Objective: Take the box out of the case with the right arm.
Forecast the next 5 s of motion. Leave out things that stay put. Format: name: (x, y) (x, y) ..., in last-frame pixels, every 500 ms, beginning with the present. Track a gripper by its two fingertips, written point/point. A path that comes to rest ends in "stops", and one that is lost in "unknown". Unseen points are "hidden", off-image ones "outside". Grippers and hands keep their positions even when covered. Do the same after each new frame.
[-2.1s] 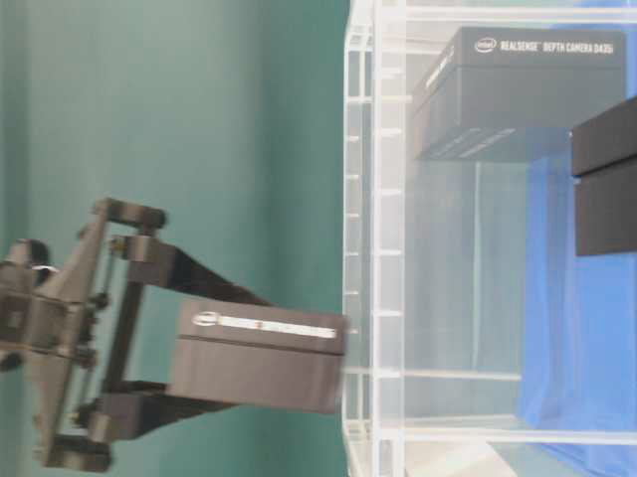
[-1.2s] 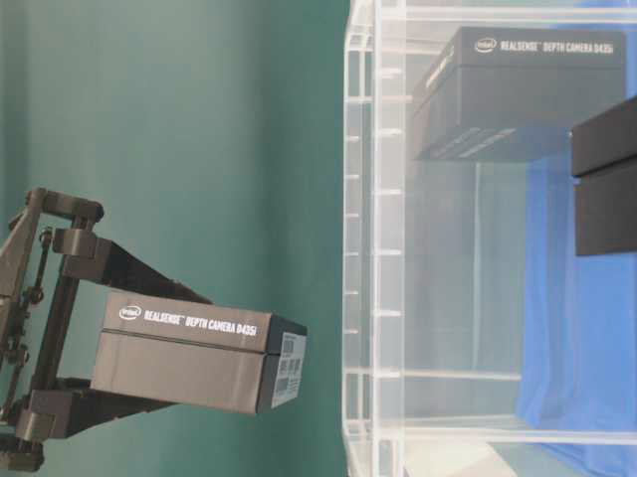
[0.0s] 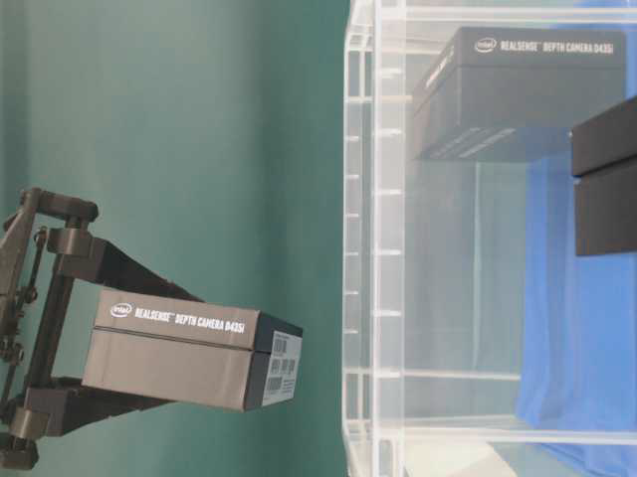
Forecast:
black RealSense camera box: (192, 350) (192, 350) (172, 383) (149, 417) (149, 434) (279, 432) (591, 452) (610, 449) (623, 447) stops
robot's right gripper: (163, 390)/(184, 304) (162, 390)/(184, 303) (152, 400)/(176, 305) (98, 457)/(141, 329) (59, 474)/(113, 317) outside/(250, 317) outside/(591, 380) outside outside outside/(469, 306) (145, 422)/(193, 228)

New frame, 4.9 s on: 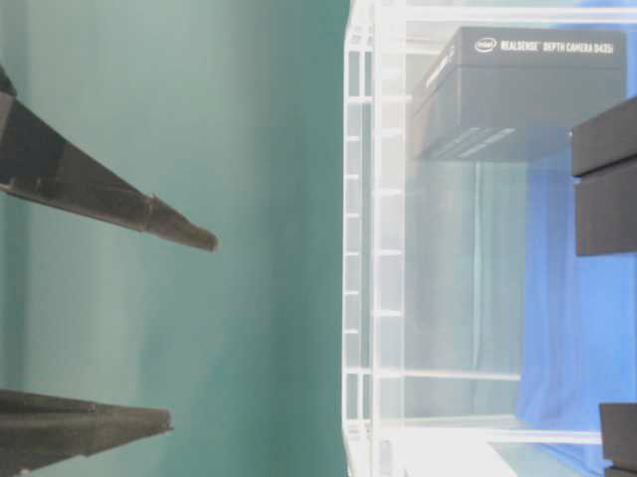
robot's right gripper: (144, 423)/(192, 227) (147, 422)/(194, 230) (200, 255)/(225, 57) outside outside outside outside outside (274, 101)/outside (289, 168)/(307, 51) (290, 165)/(307, 48)

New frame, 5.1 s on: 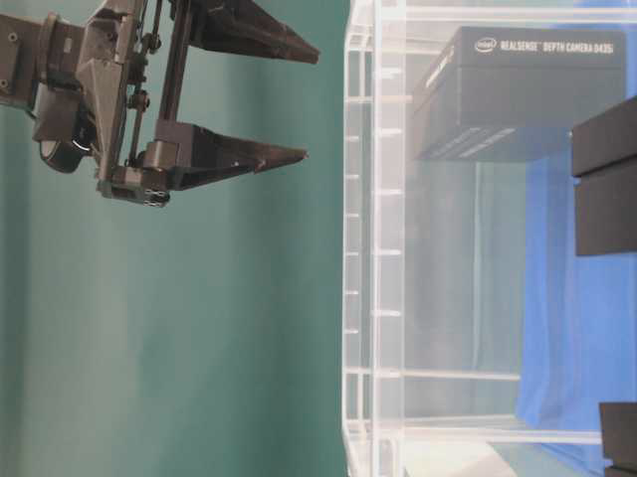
black RealSense camera box: (520, 95) (520, 95) (520, 95) (520, 95) (520, 95) (520, 95) (520, 95) (520, 95) (520, 92) (458, 96) (322, 91)
robot's right gripper: (289, 165)/(305, 49) (289, 164)/(305, 49) (290, 164)/(306, 48) (295, 165)/(310, 49) (337, 159)/(345, 42) (383, 164)/(388, 46) (442, 166)/(445, 49) (454, 164)/(458, 48) (456, 147)/(461, 63) (429, 152)/(433, 68) (265, 135)/(269, 53)

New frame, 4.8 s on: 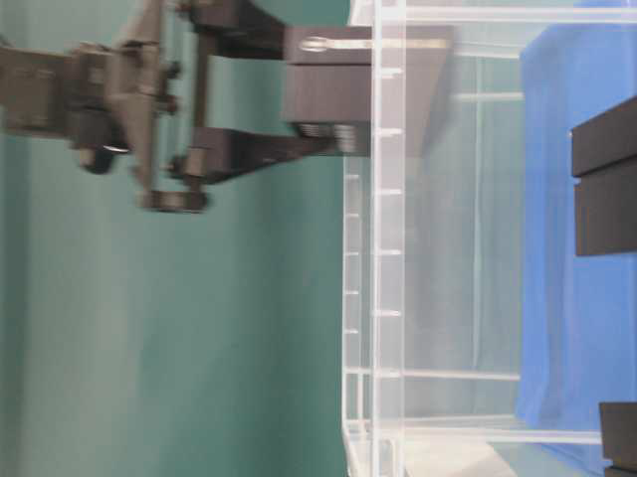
black RealSense camera box: (368, 91) (252, 89) (197, 87) (190, 84) (190, 82) (190, 81) (184, 60) (171, 26) (152, 4) (303, 0) (538, 0)
robot's right gripper: (331, 143)/(335, 61) (195, 139)/(200, 56) (147, 136)/(154, 52) (148, 132)/(153, 48) (148, 132)/(153, 48) (148, 131)/(153, 47) (146, 122)/(150, 35) (112, 68)/outside outside outside outside

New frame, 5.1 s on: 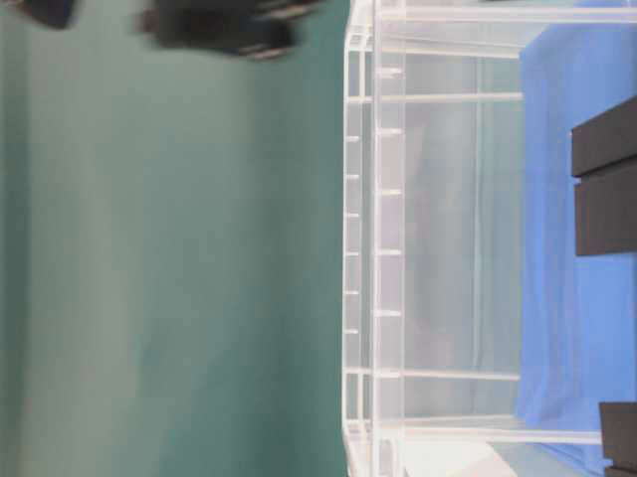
black RealSense camera box: (567, 0) (595, 2) (617, 3) (623, 3) stops

